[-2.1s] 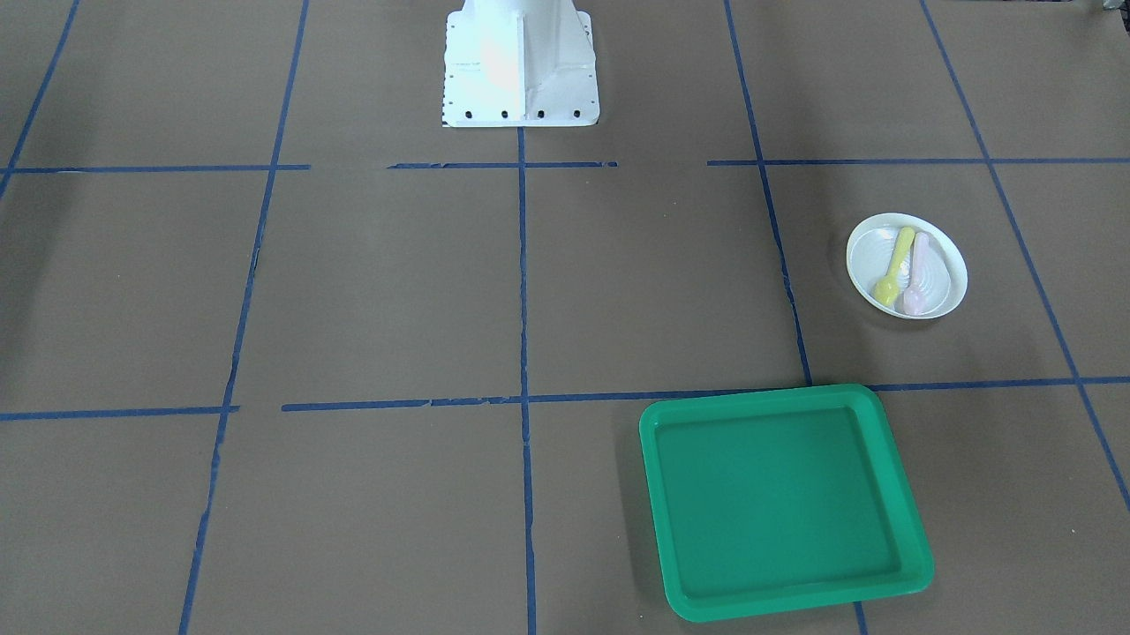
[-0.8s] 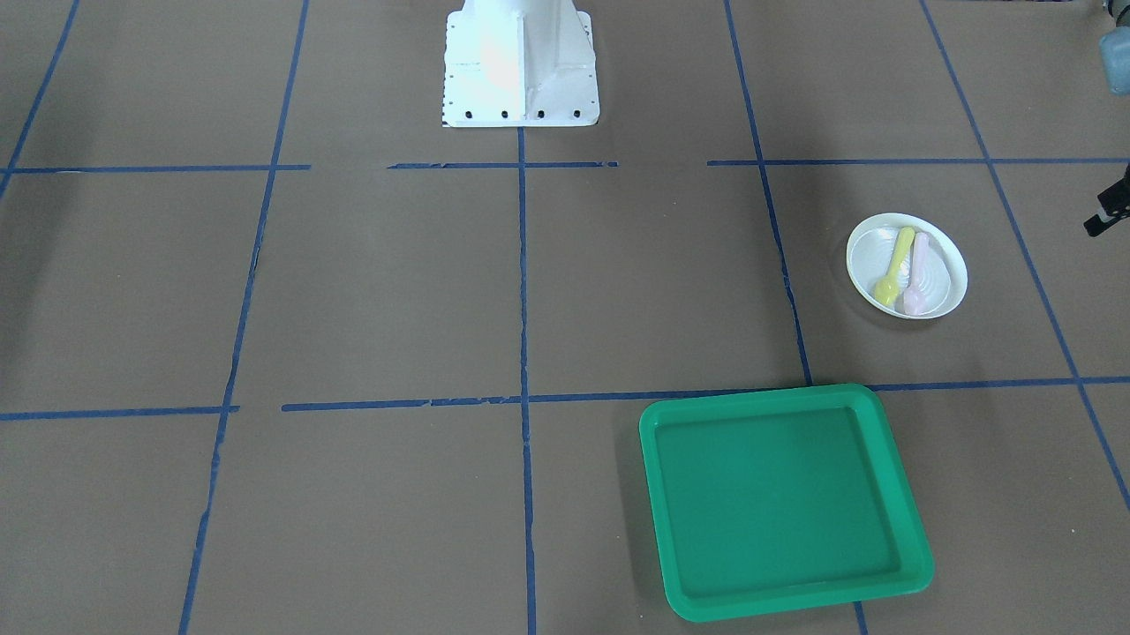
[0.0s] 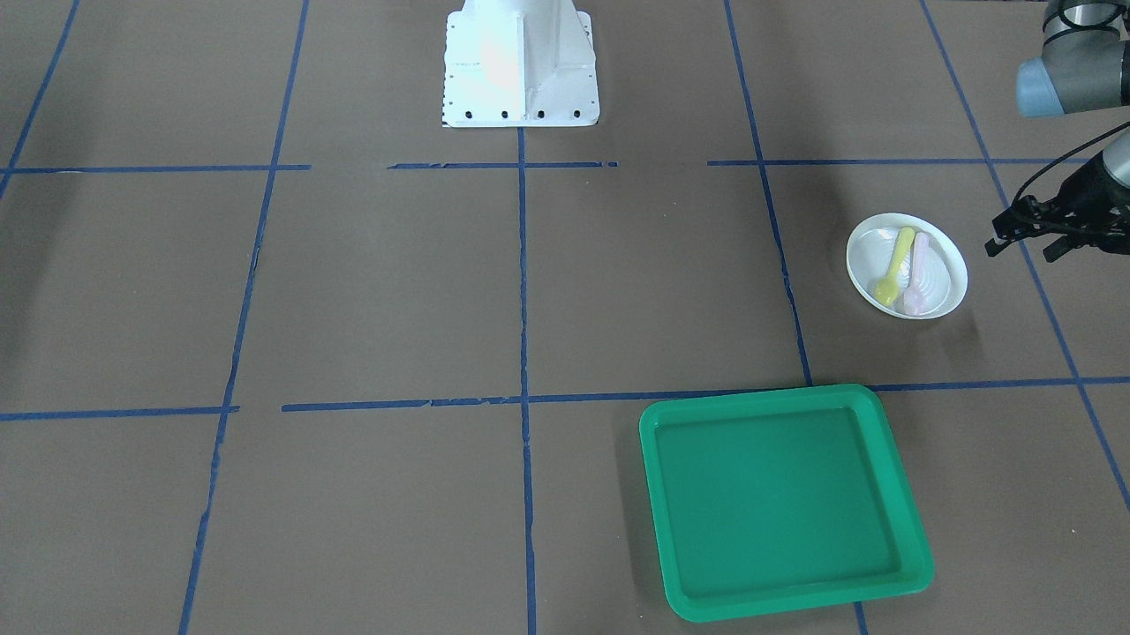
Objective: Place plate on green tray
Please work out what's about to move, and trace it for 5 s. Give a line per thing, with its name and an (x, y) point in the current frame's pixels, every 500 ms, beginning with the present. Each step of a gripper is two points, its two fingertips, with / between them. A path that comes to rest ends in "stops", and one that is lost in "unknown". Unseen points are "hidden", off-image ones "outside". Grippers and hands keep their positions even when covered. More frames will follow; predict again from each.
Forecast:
white plate: (906, 266) (906, 266) (906, 266) (905, 266) (900, 262) (895, 258) (894, 251) (902, 238) (895, 268) (862, 374) (837, 429)
yellow spoon: (893, 268) (893, 268) (893, 268) (892, 267) (887, 264) (881, 260) (880, 253) (887, 240) (880, 271) (849, 381) (825, 438)
pink spoon: (916, 279) (916, 279) (916, 279) (915, 278) (909, 274) (903, 269) (901, 262) (910, 250) (905, 279) (878, 382) (855, 435)
robot's left gripper: (1032, 266)/(978, 260) (1003, 278)/(952, 271) (981, 286)/(947, 280) (970, 286)/(945, 282) (965, 286)/(943, 282) (954, 283)/(950, 283) (942, 257)/(940, 256) (954, 238)/(953, 238) (953, 269)/(952, 268) (920, 356)/(919, 357) (871, 417)/(870, 417)

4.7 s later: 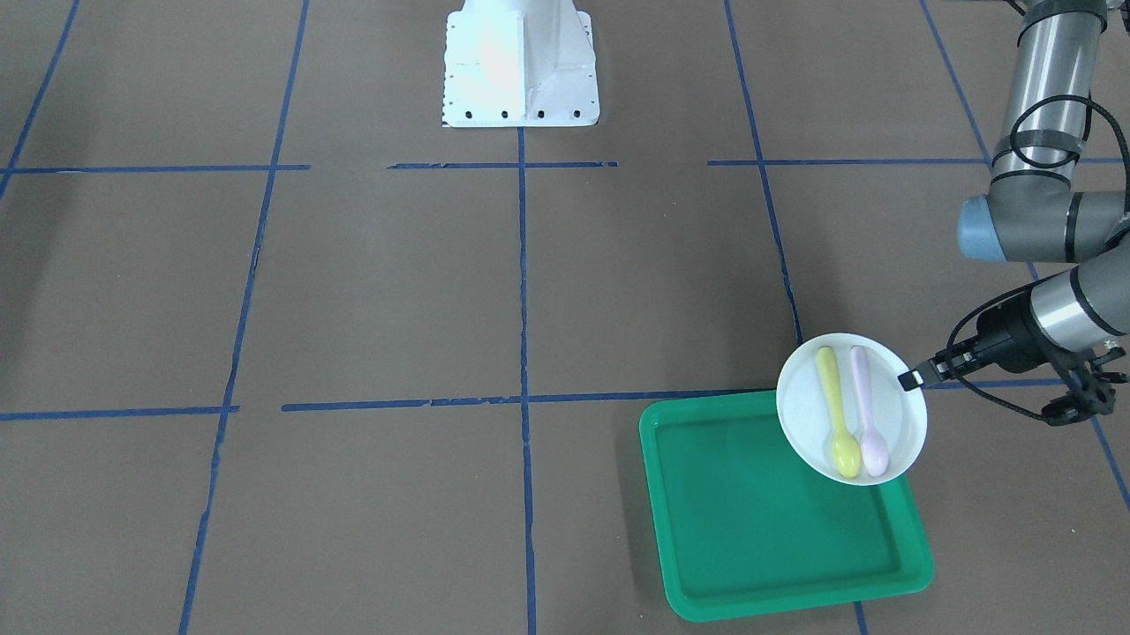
white plate: (851, 409) (830, 439) (809, 469) (788, 499) (777, 504) stops
yellow spoon: (839, 418) (819, 449) (799, 479) (779, 510) (760, 512) stops
pink spoon: (869, 416) (848, 444) (827, 472) (806, 500) (792, 507) stops
robot's left gripper: (905, 382)/(904, 382) (854, 433)/(854, 434) (822, 457)/(821, 458) (823, 456)/(822, 458) (842, 437)/(823, 457) (862, 422)/(832, 448) (917, 382)/(870, 384) (1032, 378)/(961, 356) outside/(1070, 335) outside outside

